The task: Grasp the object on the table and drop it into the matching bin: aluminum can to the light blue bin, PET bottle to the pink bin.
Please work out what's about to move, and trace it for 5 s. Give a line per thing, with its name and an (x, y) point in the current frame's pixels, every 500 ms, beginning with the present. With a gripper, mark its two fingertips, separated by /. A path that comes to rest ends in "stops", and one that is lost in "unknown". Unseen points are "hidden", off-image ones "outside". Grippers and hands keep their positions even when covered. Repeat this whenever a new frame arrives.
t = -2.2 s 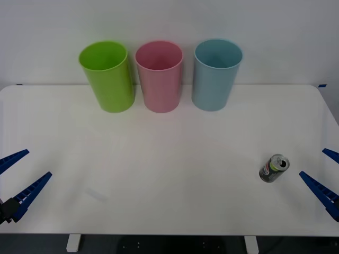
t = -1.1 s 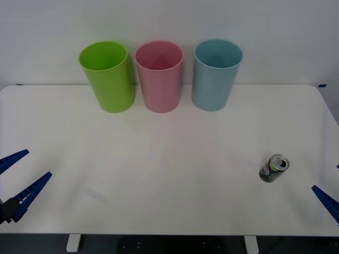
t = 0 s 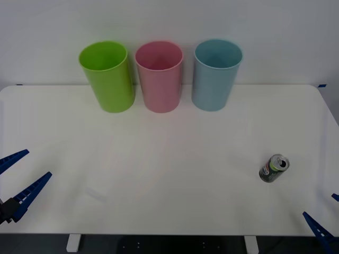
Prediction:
black Pepsi can: (274, 168) (274, 168) (274, 168) (274, 168) (274, 168) (274, 168) (273, 169) (271, 167) (270, 160) (270, 141) (271, 115)
robot's right gripper: (307, 214)/(332, 197) (290, 209)/(317, 193) (273, 194)/(301, 182) (263, 184)/(290, 174) (257, 175)/(284, 166) (253, 169)/(280, 160) (253, 166)/(274, 160) (262, 163)/(264, 162) (262, 158)/(264, 157) (261, 140)/(262, 140) (259, 112)/(261, 112)

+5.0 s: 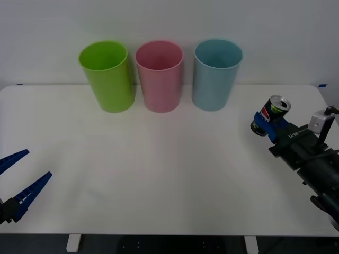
black Pepsi can: (271, 115) (272, 82) (267, 57) (257, 38) (237, 33) (224, 30) (223, 33) (213, 68) hidden hidden hidden
robot's right gripper: (259, 112)/(261, 112) (260, 79)/(261, 78) (257, 48)/(259, 47) (246, 35)/(248, 34) (225, 32)/(227, 32) (216, 28)/(217, 28) (217, 27)/(219, 26) (208, 28)/(230, 24) (209, 34)/(236, 27) (225, 50)/(252, 39) (241, 77)/(267, 62)

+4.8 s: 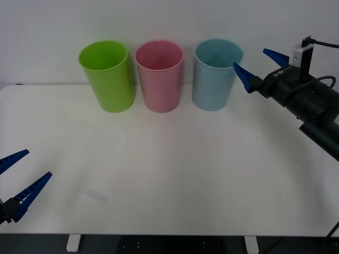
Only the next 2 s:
robot's right gripper: (236, 64)/(263, 52) (247, 95)/(271, 77) (258, 126)/(279, 103) (271, 150)/(292, 125) (282, 169)/(302, 142)

